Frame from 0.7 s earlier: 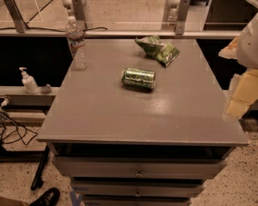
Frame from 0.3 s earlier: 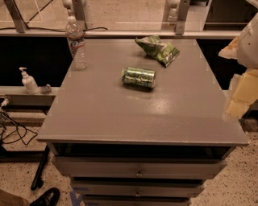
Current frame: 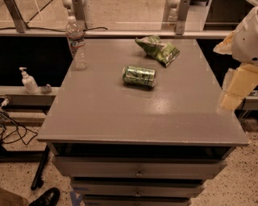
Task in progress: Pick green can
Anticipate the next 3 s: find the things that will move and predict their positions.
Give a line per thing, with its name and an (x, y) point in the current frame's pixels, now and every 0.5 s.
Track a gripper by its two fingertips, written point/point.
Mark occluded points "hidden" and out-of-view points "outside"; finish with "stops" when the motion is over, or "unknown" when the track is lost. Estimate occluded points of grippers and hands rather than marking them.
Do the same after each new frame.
green soda can: (139, 76) (139, 77) (139, 78) (139, 78) (139, 78) (138, 73) (136, 68)
robot gripper: (222, 112)/(214, 50) (192, 99)/(185, 44) (170, 93)/(164, 45) (154, 92)/(150, 51) (144, 92)/(143, 60) (141, 84)/(141, 59) (137, 77)/(139, 58)

